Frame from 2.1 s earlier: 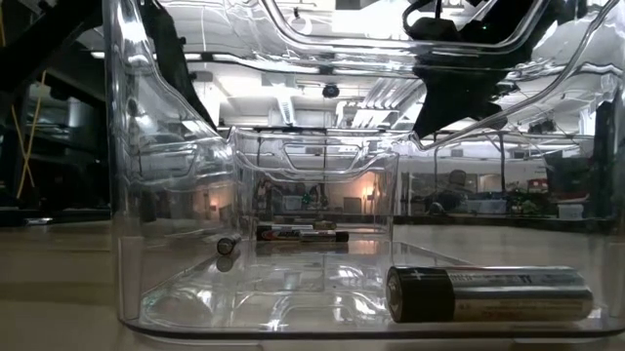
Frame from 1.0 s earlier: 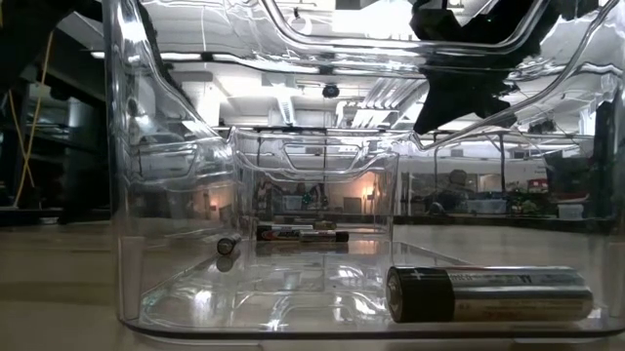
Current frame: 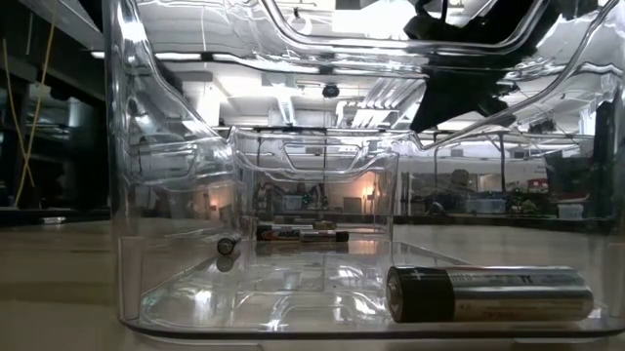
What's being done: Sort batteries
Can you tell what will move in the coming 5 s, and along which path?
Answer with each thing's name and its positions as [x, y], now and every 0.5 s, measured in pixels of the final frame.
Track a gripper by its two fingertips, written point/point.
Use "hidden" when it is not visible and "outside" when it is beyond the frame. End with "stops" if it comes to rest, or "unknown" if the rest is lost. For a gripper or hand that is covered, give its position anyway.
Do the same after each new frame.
robot's left gripper: [79, 214]/[79, 214] [63, 219]/[63, 219] [45, 222]/[45, 222] [98, 217]/[98, 217] [139, 209]/[139, 209] [187, 177]/[189, 177] [197, 211]/[211, 210] [196, 220]/[209, 219] [184, 198]/[196, 199] [192, 211]/[203, 212] [198, 209]/[205, 213]

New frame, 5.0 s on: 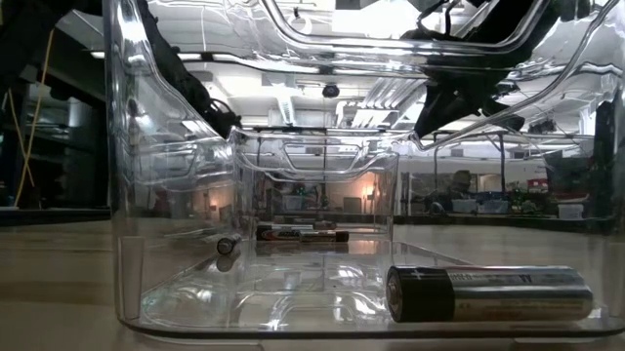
robot's left gripper: [198, 209]/[205, 213] [197, 200]/[204, 203] [159, 197]/[164, 199] [152, 199]/[159, 200] [142, 202]/[144, 204] [158, 205]/[157, 207] [147, 223]/[145, 225] [167, 207]/[167, 207] [183, 118]/[183, 118] [180, 109]/[182, 108] [209, 78]/[218, 73]
robot's right gripper: [416, 139]/[416, 139] [415, 138]/[415, 138] [415, 138]/[415, 138] [415, 138]/[415, 138] [415, 138]/[415, 138] [415, 137]/[415, 137] [415, 138]/[415, 138] [415, 138]/[415, 138] [420, 98]/[420, 98] [407, 101]/[408, 102] [355, 140]/[367, 144]

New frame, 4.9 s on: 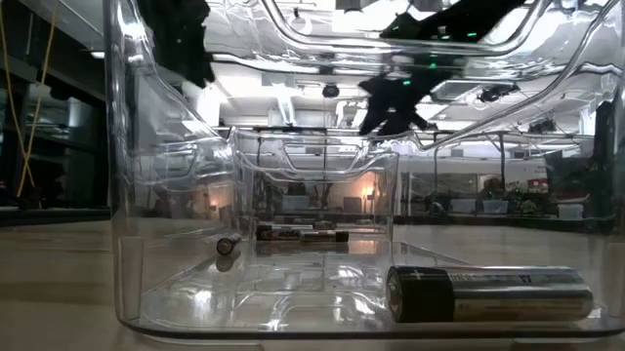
clear plastic bin: [367, 174] [363, 173] [347, 169] [347, 169] [317, 169] [293, 165] [296, 161] [304, 160] [310, 160] stops
silver and black AA battery: [489, 294] [477, 291] [423, 273] [398, 261] [371, 256] [356, 256] [358, 255] [366, 255] stops
silver and black AA battery: [228, 245] [228, 245] [226, 244] [226, 244] [219, 242] [216, 240] [236, 239] [268, 240] [289, 241] [287, 241] [276, 241]
slim silver and black battery: [324, 236] [323, 236] [320, 235] [320, 235] [319, 235] [315, 234] [312, 234] stops
robot's left gripper: [204, 84]/[213, 79] [218, 58]/[225, 49] [226, 46]/[234, 35] [227, 42]/[236, 32] [227, 43]/[236, 32] [224, 49]/[232, 39] [227, 45]/[235, 32] [227, 44]/[235, 32] [235, 25]/[242, 14] [237, 20]/[243, 11] [243, 11]/outside
robot's right gripper: [361, 137]/[373, 143] [375, 184]/[376, 183] [381, 200]/[376, 195] [392, 204]/[387, 200] [376, 218]/[366, 210] [365, 217]/[357, 211] [366, 212]/[363, 210] [377, 231]/[375, 229] [397, 185]/[397, 185] [363, 74]/[363, 74] [364, 67]/[361, 74]

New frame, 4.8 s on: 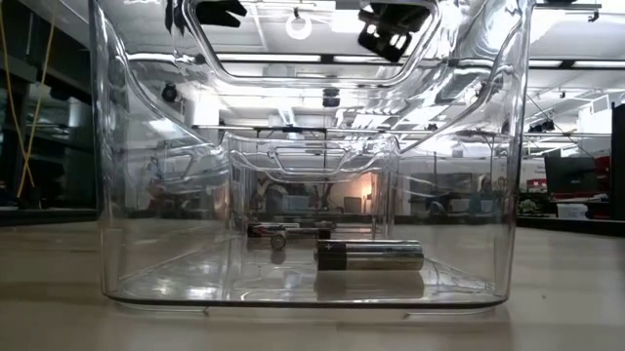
robot's left gripper: [238, 19]/[244, 8] outside outside outside outside outside outside outside outside stops
robot's right gripper: [391, 38]/[390, 40] [365, 73]/[351, 89] [594, 104]/[555, 112] outside outside outside outside outside outside outside outside

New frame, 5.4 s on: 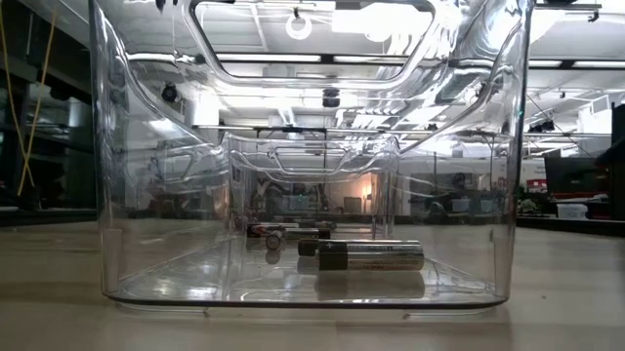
small metallic battery: hidden [478, 235] [458, 233] [449, 233] [439, 232] stops
robot's right gripper: outside outside outside outside outside outside outside outside outside outside [570, 209]/[570, 209]

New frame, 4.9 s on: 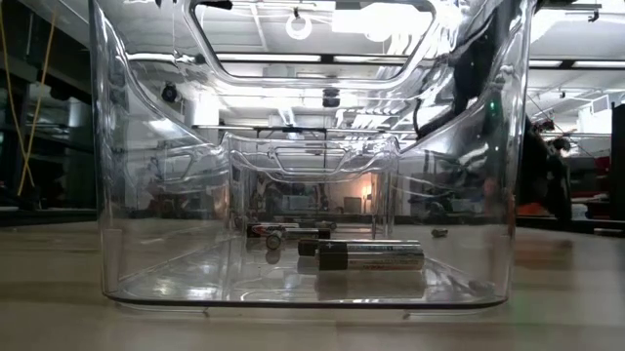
black and copper battery: [611, 232] [611, 232] [604, 233] [585, 234] [566, 236] [571, 246] [592, 261] [614, 276] [610, 272] [595, 260] [587, 258]
robot's left gripper: [230, 1]/outside [230, 2]/outside [229, 2]/outside [229, 2]/outside [229, 3]/outside [215, 26]/[221, 18] [204, 67]/[212, 56] [205, 59]/[213, 46] [215, 45]/[224, 30] stops
robot's right gripper: [571, 219]/[571, 219] [616, 211]/[616, 211] [618, 223]/[618, 223] outside [531, 207]/[531, 207] [485, 199]/[485, 199] outside outside outside [560, 241]/[542, 232] [568, 301]/[548, 287]

